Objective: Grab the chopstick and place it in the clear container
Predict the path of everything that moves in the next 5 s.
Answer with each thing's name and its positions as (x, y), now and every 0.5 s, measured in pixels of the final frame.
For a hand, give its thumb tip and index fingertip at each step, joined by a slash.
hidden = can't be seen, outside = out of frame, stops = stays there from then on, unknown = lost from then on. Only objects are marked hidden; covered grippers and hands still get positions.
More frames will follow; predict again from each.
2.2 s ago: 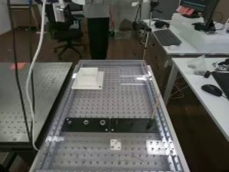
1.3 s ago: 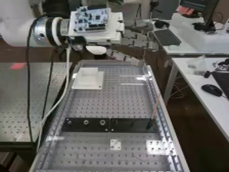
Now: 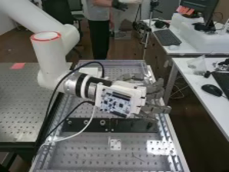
five-fingered robot hand: (142, 78)/(162, 80) (147, 66)/(168, 65) (153, 81)/(178, 85) (149, 88)/(170, 92) (148, 89)/(168, 93) (150, 91)/(168, 95) (152, 93)/(169, 96) (154, 95)/(168, 97) (155, 95)/(165, 96) (155, 97)/(159, 96) (154, 97)/(158, 97)
gloved human hand: (126, 5)/(128, 9) (127, 4)/(129, 8) (127, 6)/(129, 11) (127, 8)/(129, 13) (128, 8)/(129, 14) (128, 9)/(130, 14) (128, 9)/(130, 14) stops

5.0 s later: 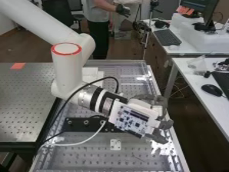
wooden chopstick: (153, 109) (153, 109) (153, 109) (154, 109) (154, 109) (154, 109) (154, 109) (155, 109) (156, 108) (157, 107) (158, 105)
five-fingered robot hand: (154, 97)/(158, 97) (153, 99)/(157, 98) (153, 99)/(157, 98) (154, 99)/(160, 98) (154, 99)/(163, 99) (154, 98)/(162, 98) (154, 98)/(161, 98) (155, 99)/(162, 99) (156, 98)/(163, 98) (158, 97)/(163, 96) (160, 95)/(164, 94)

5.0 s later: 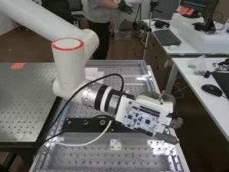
wooden chopstick: (158, 105) hidden hidden (135, 44) (130, 41) (126, 42) (126, 50) (127, 59) (128, 65) (129, 69) (130, 73)
five-fingered robot hand: (160, 95)/(164, 94) (165, 87)/(170, 85) (165, 54)/(170, 52) (142, 34)/(147, 32) (133, 29)/(137, 27) (129, 30)/(134, 28) (131, 39)/(136, 37) (133, 49)/(138, 48) (135, 56)/(140, 55) (136, 60)/(141, 59) (136, 62)/(143, 62)
gloved human hand: (131, 8)/(133, 12) (132, 3)/(134, 6) outside outside outside outside outside (124, 2)/(126, 5) (125, 4)/(127, 8) (125, 5)/(127, 9) (126, 5)/(128, 9)

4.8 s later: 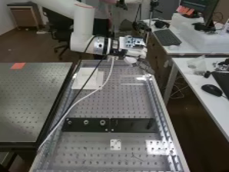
wooden chopstick: (130, 71) (130, 75) (132, 80) (132, 84) stops
five-fingered robot hand: (137, 62)/(142, 62) (136, 62)/(146, 62) (137, 58)/(150, 59) (137, 48)/(153, 49) (133, 12)/(152, 10) (122, 7)/(145, 4) (116, 8)/(137, 4) (113, 6)/(132, 2) (113, 7)/(133, 3) (120, 15)/(144, 12) (138, 33)/(172, 31)
gloved human hand: (126, 5)/(127, 9) (126, 4)/(128, 8) (127, 2)/(129, 5) (127, 0)/(130, 2) outside outside outside outside outside outside outside

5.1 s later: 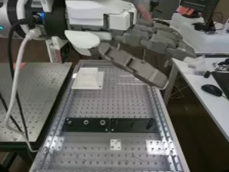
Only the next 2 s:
five-fingered robot hand: (143, 38)/(179, 36) (153, 46)/(189, 46) (156, 46)/(191, 45) (152, 43)/(188, 42) (145, 40)/(181, 39)

